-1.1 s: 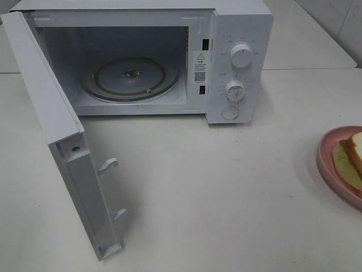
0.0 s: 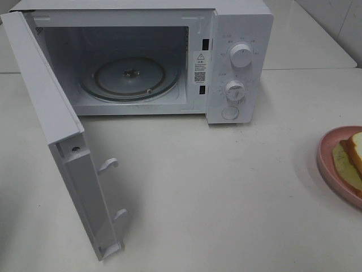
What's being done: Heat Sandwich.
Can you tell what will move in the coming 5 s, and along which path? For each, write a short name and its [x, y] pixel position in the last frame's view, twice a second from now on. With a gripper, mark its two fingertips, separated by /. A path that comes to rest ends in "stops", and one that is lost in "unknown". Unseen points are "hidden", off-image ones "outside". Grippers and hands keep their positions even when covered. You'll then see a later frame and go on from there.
white microwave door: [59, 128] [59, 128] [59, 128] [77, 116] [107, 96] [116, 79] [118, 74] [118, 71] stops
black robot gripper: outside outside outside outside [81, 85]/[87, 112] [120, 65]/[134, 91] [155, 54]/[171, 78] [182, 49]/[199, 71] [189, 51]/[207, 70] [175, 58]/[193, 76] [173, 78]/[188, 97]

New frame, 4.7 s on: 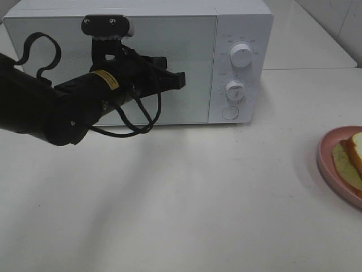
black robot gripper: [165, 63]/[184, 80] [176, 89]/[189, 106] [170, 120]/[179, 133] [114, 149]/[118, 172] [2, 113]/[11, 135] outside outside outside outside outside outside

